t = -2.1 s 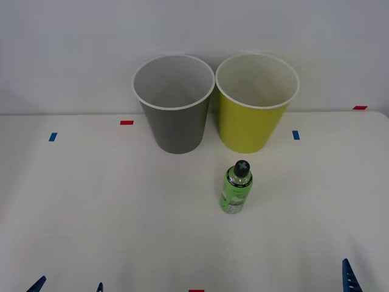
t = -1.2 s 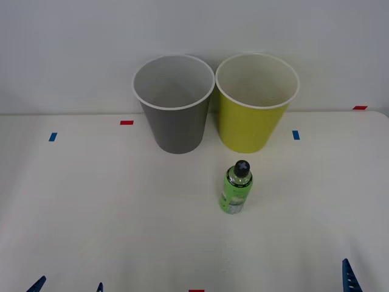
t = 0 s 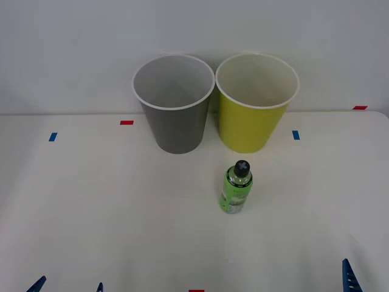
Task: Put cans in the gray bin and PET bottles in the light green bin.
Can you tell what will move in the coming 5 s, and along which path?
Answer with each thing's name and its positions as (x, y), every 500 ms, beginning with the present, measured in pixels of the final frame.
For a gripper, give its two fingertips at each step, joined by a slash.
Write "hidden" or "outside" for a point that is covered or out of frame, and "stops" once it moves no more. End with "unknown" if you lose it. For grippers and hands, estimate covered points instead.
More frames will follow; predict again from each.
robot's right gripper: (349, 262)/outside (349, 262)/outside (349, 262)/outside (345, 265)/outside (316, 275)/(368, 267) (271, 260)/(314, 239) (237, 236)/(275, 212) (226, 212)/(262, 192) (217, 195)/(253, 177) (216, 183)/(251, 166) (228, 175)/(238, 171)

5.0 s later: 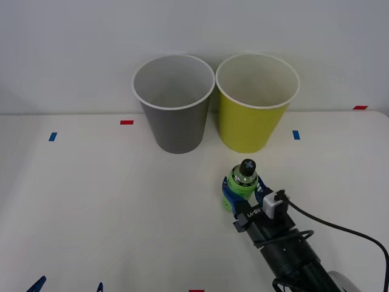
green-labeled PET bottle: (240, 187) (239, 181) (245, 162) (256, 128) (268, 73) (275, 35) (270, 22) (272, 24) (271, 29) (251, 111) (251, 119)
robot's right gripper: (228, 175)/(238, 171) (228, 171)/(234, 169) (232, 153)/(239, 150) (242, 113)/(250, 111) (255, 57)/(263, 57) (264, 17)/(273, 17) outside outside outside outside (273, 24)/(328, 19)

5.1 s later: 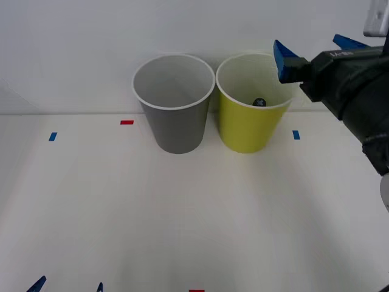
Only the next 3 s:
green-labeled PET bottle: (251, 122) (250, 120) (250, 119) (250, 111) stops
robot's right gripper: (280, 45)/(335, 40) (300, 112)/(350, 111) (306, 131)/(355, 130) (305, 122)/(355, 120) (321, 180)/(370, 180) (329, 239)/(382, 238) (328, 265)/(383, 264)

